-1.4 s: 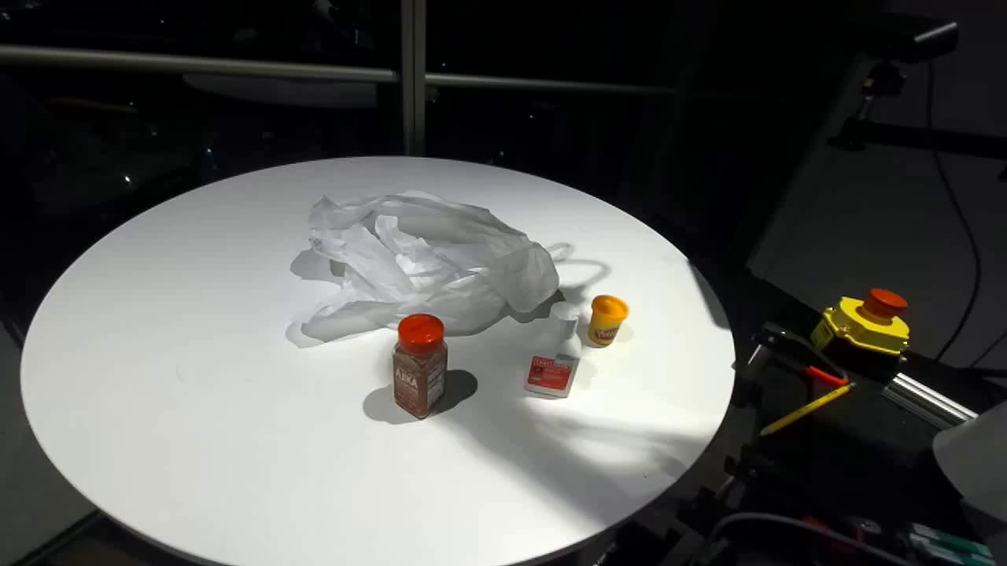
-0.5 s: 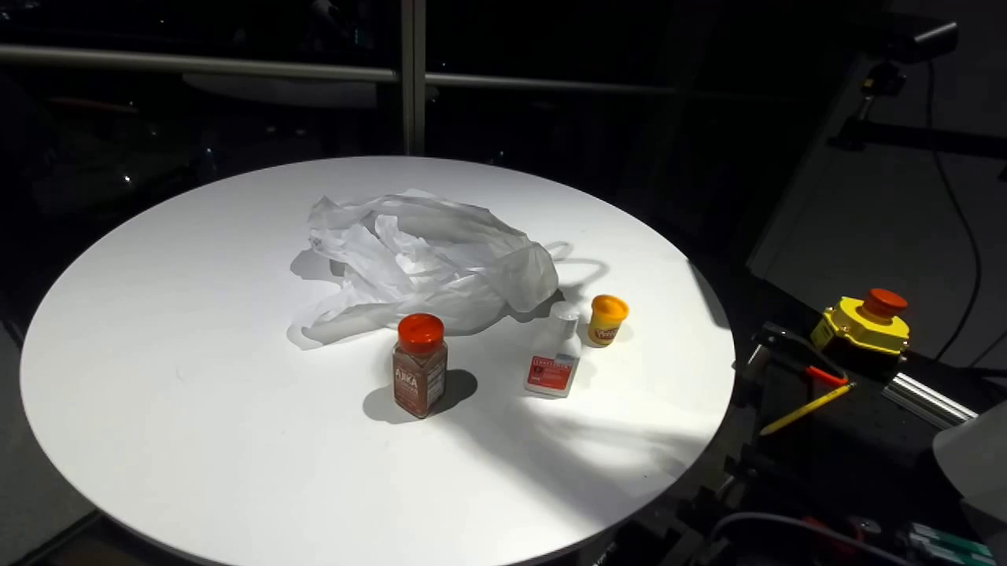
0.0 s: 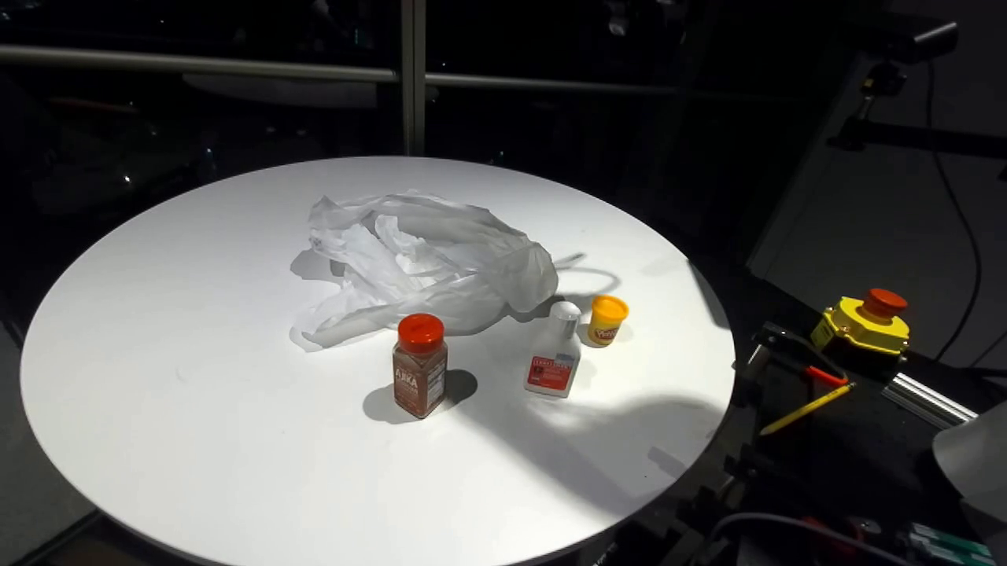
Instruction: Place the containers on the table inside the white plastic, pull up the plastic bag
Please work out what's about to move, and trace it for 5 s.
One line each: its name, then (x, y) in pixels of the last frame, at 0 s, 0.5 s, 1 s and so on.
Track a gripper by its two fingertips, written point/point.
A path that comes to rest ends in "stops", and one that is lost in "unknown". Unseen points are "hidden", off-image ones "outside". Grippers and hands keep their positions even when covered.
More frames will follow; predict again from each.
yellow Play-Doh tub: (607, 319) (607, 319) (607, 319) (607, 319) (607, 319) (607, 319) (607, 319) (608, 315) (604, 299) (603, 291) (567, 293)
white bottle with red label: (554, 352) (554, 352) (554, 352) (554, 352) (554, 352) (554, 352) (554, 352) (554, 352) (554, 352) (554, 352) (555, 394)
black robot gripper: outside outside outside (617, 290)/(648, 278) (603, 311)/(633, 293) (589, 311)/(617, 289) (584, 318)/(604, 292) (594, 334)/(606, 308) (592, 323)/(603, 302) (589, 311)/(602, 295) (553, 317)/(567, 298)

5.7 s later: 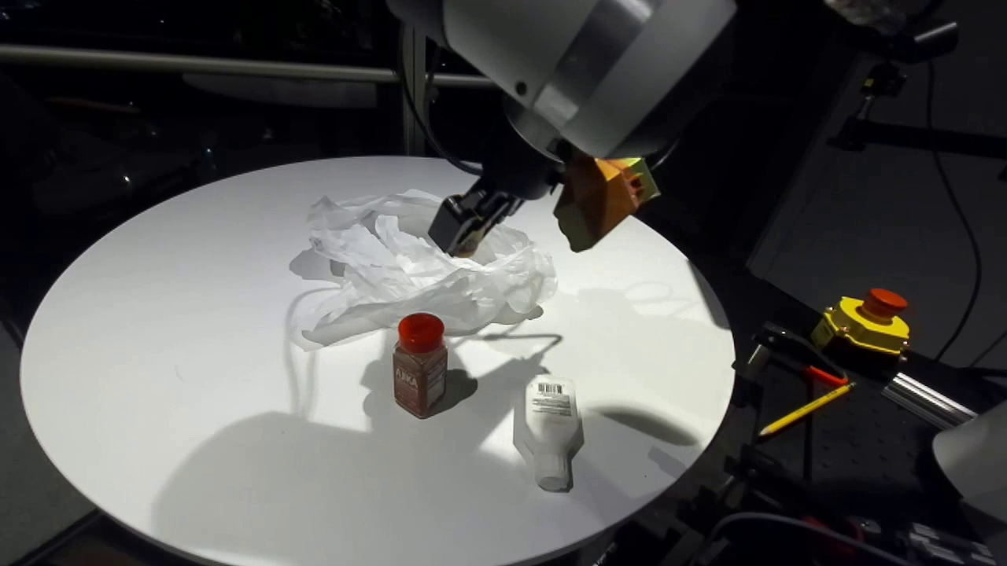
yellow Play-Doh tub: (463, 231) (426, 198) (426, 266) (415, 289) (415, 289) (415, 289) (415, 289) (415, 289) (415, 289) hidden hidden
black robot gripper: (445, 252)/(469, 241) (407, 216)/(435, 206) (406, 209)/(450, 187) (397, 113)/(466, 109) (458, 162)/(519, 138) (469, 177)/(530, 151) (469, 203)/(530, 168) (452, 257)/(514, 208) (425, 327)/(495, 265) (405, 362)/(478, 295) (396, 372)/(463, 307)

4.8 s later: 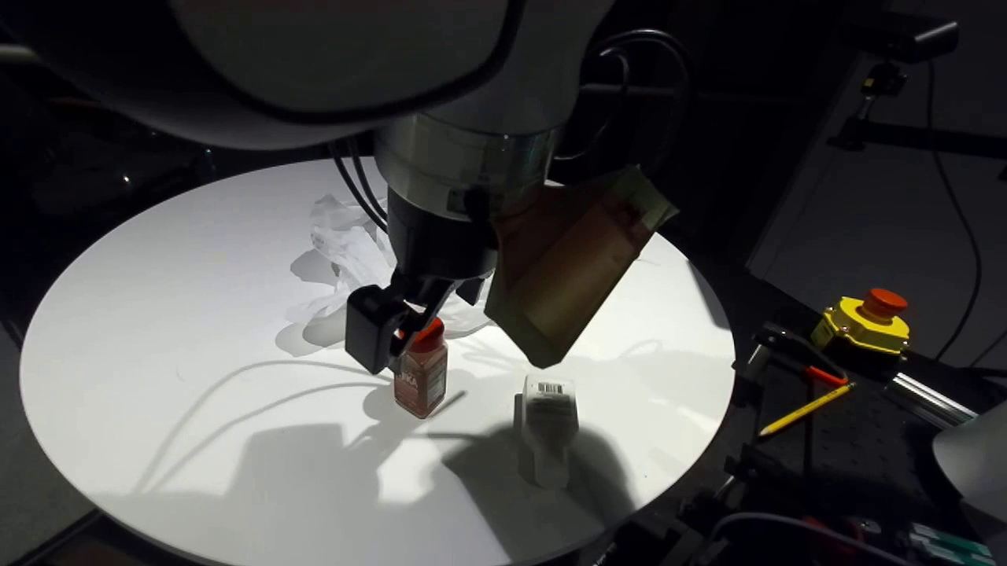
spice jar with red lid: (420, 366) (420, 366) (422, 363) (423, 331) (417, 249) (416, 209) (429, 237) (449, 248) (467, 258) stops
black robot gripper: (396, 369)/(467, 302) (394, 370)/(458, 312) (395, 358)/(451, 320) (400, 320)/(442, 298) (393, 232)/(437, 212) (392, 195)/(435, 174) (403, 233)/(442, 207) (414, 243)/(459, 215) (414, 245)/(478, 210) (385, 147)/(444, 114) (423, 139)/(461, 105)

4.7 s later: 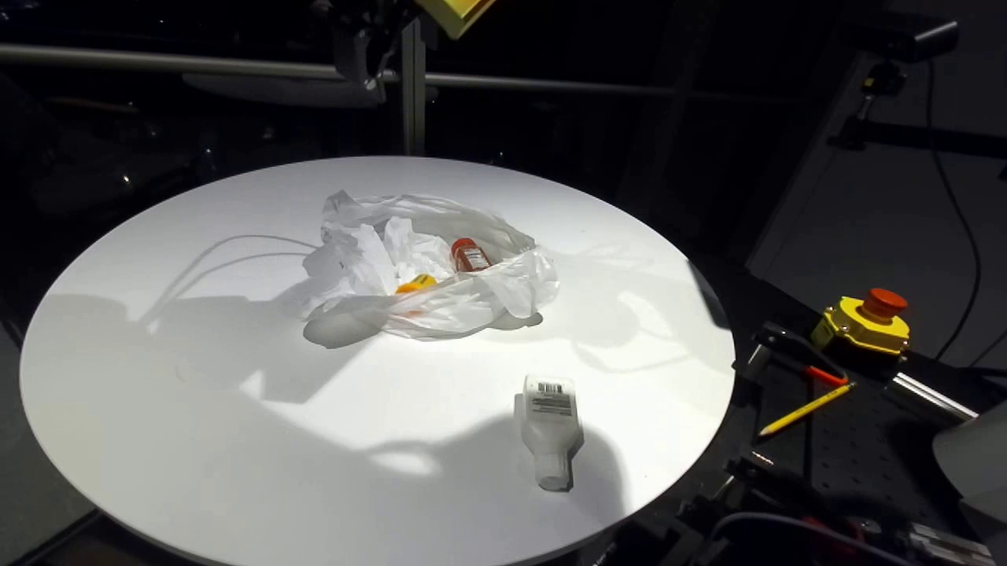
black robot gripper: (370, 94)/(425, 63) (469, 178)/(494, 142) (572, 261)/(566, 210) (647, 327)/(617, 250) (594, 327)/(556, 253) (591, 353)/(542, 275) (598, 388)/(534, 308) (603, 434)/(524, 355) (595, 464)/(513, 393) (593, 471)/(512, 412) (585, 460)/(515, 411)

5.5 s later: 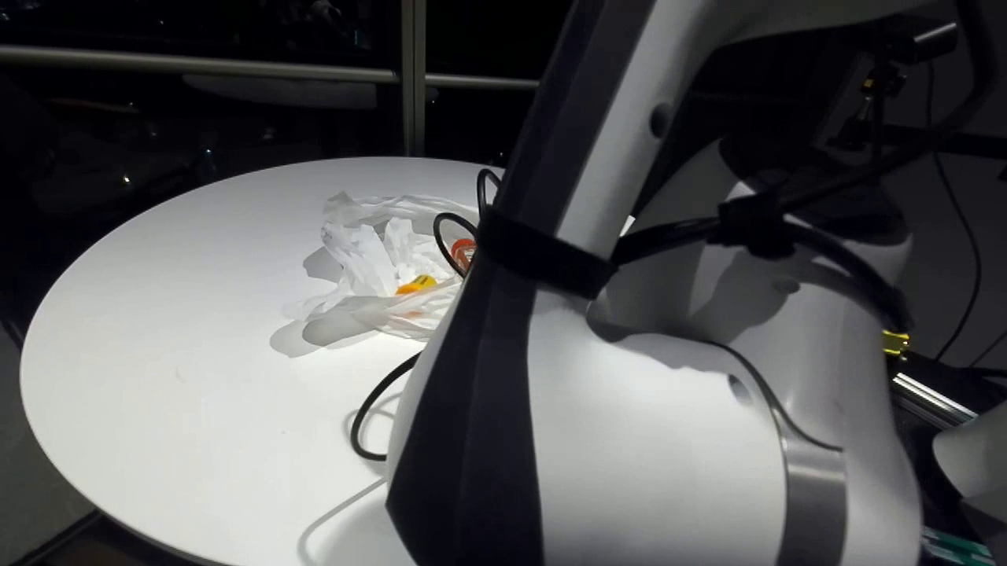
white bottle with red label: hidden hidden hidden (398, 189) (388, 200) (398, 230) (411, 258) stops
black robot gripper: (573, 453)/(526, 423) (547, 400)/(507, 370) (477, 295)/(454, 262) (416, 223)/(405, 187) (384, 236)/(382, 194) (381, 246)/(386, 203) (384, 248)/(395, 203) (374, 241)/(396, 187) (367, 234)/(384, 194) (352, 265)/(361, 231) (360, 256)/(366, 226)

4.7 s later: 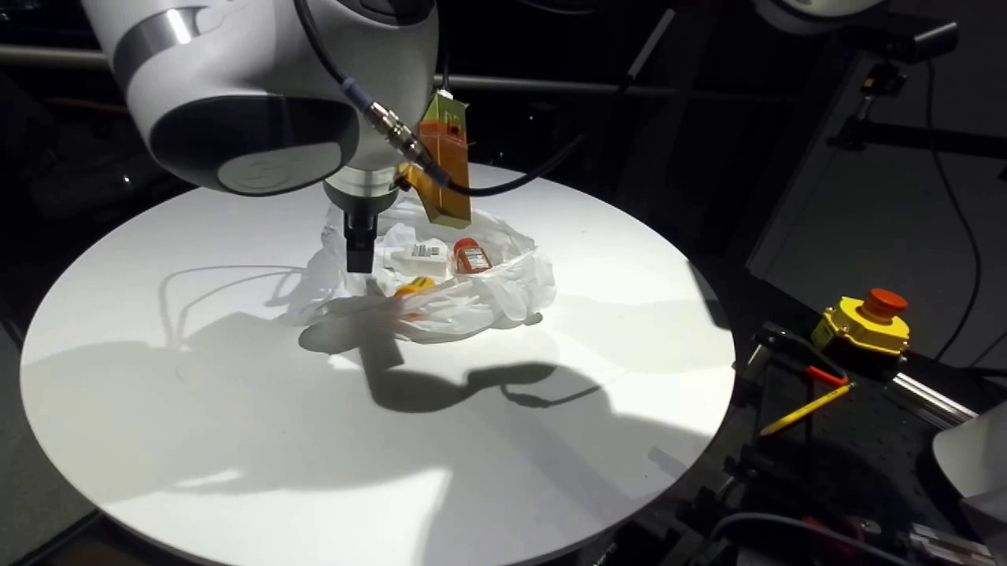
black robot gripper: (359, 272)/(365, 236) (360, 247)/(366, 222) (365, 247)/(370, 226) (367, 236)/(372, 224) (368, 223)/(375, 217) (411, 203)/(419, 193) (454, 183)/(463, 168) (477, 222)/(478, 196) (492, 283)/(482, 242) (511, 295)/(495, 242) (478, 289)/(463, 234)

